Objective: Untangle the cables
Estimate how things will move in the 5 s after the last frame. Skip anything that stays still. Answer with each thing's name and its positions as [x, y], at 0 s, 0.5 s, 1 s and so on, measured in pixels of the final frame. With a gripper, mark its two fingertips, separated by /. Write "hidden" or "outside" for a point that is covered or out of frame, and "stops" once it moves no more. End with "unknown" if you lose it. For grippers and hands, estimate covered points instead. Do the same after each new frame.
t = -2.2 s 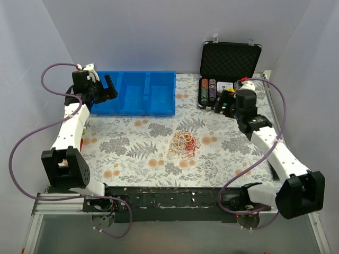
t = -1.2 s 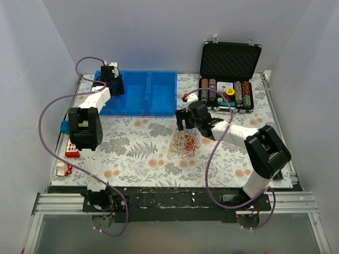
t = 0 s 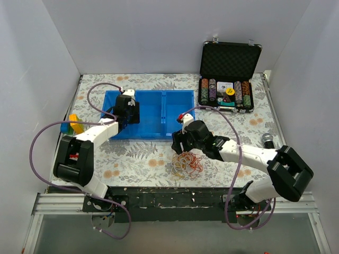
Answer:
long white cable: [182, 163] [182, 163] [179, 165] [176, 165] [174, 165] [173, 167] [173, 166] [172, 163] [172, 160] [174, 152] [177, 123]
short white cable: [181, 163] [181, 163] [178, 165] [175, 166] [174, 166] [173, 168] [172, 167] [171, 165] [171, 164] [172, 163] [174, 161]
red-orange cable: [191, 164] [191, 164] [187, 165] [186, 166] [186, 168] [186, 169] [186, 169] [186, 169] [185, 169] [184, 168] [182, 164]
yellow cable: [182, 167] [182, 167] [179, 169] [177, 171] [174, 173] [173, 174] [173, 174] [173, 171] [175, 169] [175, 168] [176, 165]
robot's left gripper: [129, 117]/[138, 118] [132, 113]/[149, 117] [166, 142]/[174, 157] [167, 143]/[176, 158] [172, 152]/[177, 167] [179, 148]/[182, 162] [176, 156]/[176, 160] [174, 152]/[174, 153] [173, 148]/[174, 149] [175, 144]/[175, 146] [175, 105]/[175, 106]
robot's right gripper: [172, 147]/[182, 141] [186, 148]/[196, 144] [186, 160]/[190, 158] [178, 159]/[179, 159] [180, 157]/[180, 157] [180, 159]/[180, 159] [175, 156]/[175, 156] [177, 155]/[183, 147] [177, 154]/[183, 144] [175, 153]/[175, 153] [181, 158]/[181, 158]

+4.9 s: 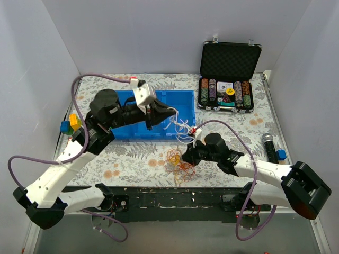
long white cable: [180, 127] [164, 101] [143, 92] [159, 113] [159, 113] [158, 113] [158, 117] [158, 121] [162, 133] [165, 145] [165, 153]
short white cable: [174, 161] [173, 160] [172, 160] [163, 160] [163, 160] [163, 160] [163, 158] stops
robot's left gripper: [176, 110]/[177, 111] [154, 57]/[156, 59] [104, 22]/[123, 31] [152, 85]/[158, 95] [152, 91]/[158, 102] [151, 87]/[156, 95] [151, 84]/[157, 93] [138, 66]/[147, 75] [126, 61]/[139, 72] [154, 122]/[162, 143] [157, 136]/[159, 160]
robot's right gripper: [180, 157]/[180, 157] [188, 162]/[188, 162] [191, 161]/[191, 161] [178, 137]/[190, 127] [168, 129]/[177, 114] [154, 148]/[162, 130] [149, 142]/[156, 131] [160, 150]/[160, 150] [167, 158]/[167, 158] [156, 149]/[156, 149] [158, 160]/[158, 160]

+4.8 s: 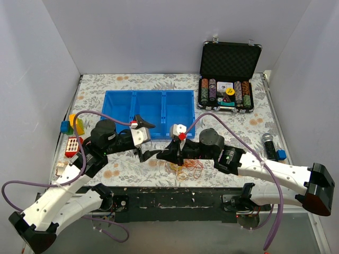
long white cable: [165, 151] [166, 155] [166, 157] [166, 158] stops
short white cable: [162, 156] [161, 157] [161, 157] [158, 150] [155, 124] [152, 110] [144, 101] [122, 96] [123, 102] [107, 90] [111, 99]
robot's left gripper: [156, 127]/[162, 150] [158, 141]/[158, 165] [161, 148]/[161, 153] [160, 137]/[160, 138] [149, 101]/[150, 102] [146, 88]/[147, 89] [128, 62]/[130, 63] [97, 33]/[99, 34] [105, 43]/[106, 43] [91, 52]/[92, 52] [95, 56]/[97, 56]
robot's right gripper: [156, 156]/[156, 156] [159, 160]/[159, 160] [160, 162]/[160, 162] [163, 163]/[163, 159] [174, 168]/[177, 158] [161, 153]/[167, 141] [152, 151]/[155, 145] [161, 161]/[161, 161] [161, 164]/[161, 164] [165, 166]/[165, 166] [166, 167]/[166, 167]

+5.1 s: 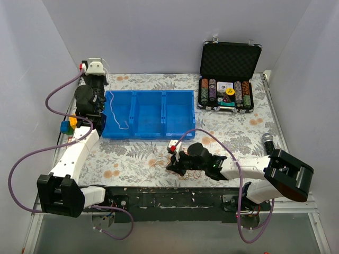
short white cable: [112, 102] [119, 106] [125, 109] stops
robot's left gripper: [97, 61]/[98, 61] [108, 72]/[113, 73] [112, 78]/[127, 84] [121, 86]/[135, 95] [159, 134]/[164, 152] [161, 142]/[166, 147] [159, 145]/[162, 146] [155, 146]/[160, 147] [155, 141]/[161, 142] [153, 148]/[160, 149] [161, 146]/[162, 147]
robot's right gripper: [166, 168]/[166, 168] [166, 166]/[166, 166] [169, 166]/[169, 166] [169, 166]/[169, 166] [174, 161]/[174, 161] [177, 159]/[177, 159] [179, 157]/[179, 157] [179, 156]/[179, 156] stops

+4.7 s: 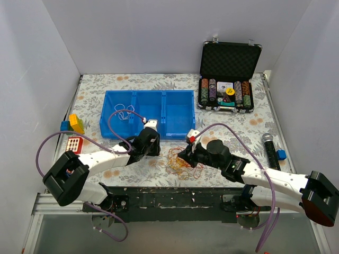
long white cable: [166, 160] [166, 153] [161, 141] [144, 108] [127, 80] [118, 88] [119, 94] [117, 87] [120, 107] [122, 117] [122, 117]
robot's left gripper: [155, 148]/[160, 149] [168, 136]/[168, 137] [172, 123]/[173, 124] [160, 68]/[161, 69] [96, 9]/[98, 9] [101, 29]/[103, 29] [86, 28]/[88, 28] outside outside [141, 82]/[153, 100] [147, 100]/[148, 118]
robot's right gripper: [178, 154]/[178, 154] [176, 155]/[178, 151] [165, 149]/[168, 142] [158, 154]/[161, 148] [164, 164]/[167, 159] [165, 162]/[168, 157] [168, 163]/[171, 157] stops

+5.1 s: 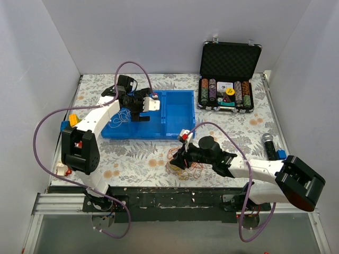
robot's left gripper: [147, 101]/[146, 119] [139, 100]/[136, 116] [135, 102]/[132, 113] [133, 108]/[132, 111] [133, 108]/[133, 109] [124, 92]/[125, 92] [110, 104]/[110, 105] [107, 98]/[119, 112] [159, 130]/[158, 152] [168, 149]/[165, 165] [173, 151]/[171, 157]
robot's right gripper: [170, 161]/[173, 156] [171, 161]/[173, 156] [171, 161]/[174, 156] [171, 160]/[174, 156] [171, 160]/[174, 156] [173, 161]/[175, 158] [173, 162]/[175, 158] [173, 161]/[176, 157] [183, 148]/[191, 143] [187, 152]/[192, 148] [186, 153]/[190, 150]

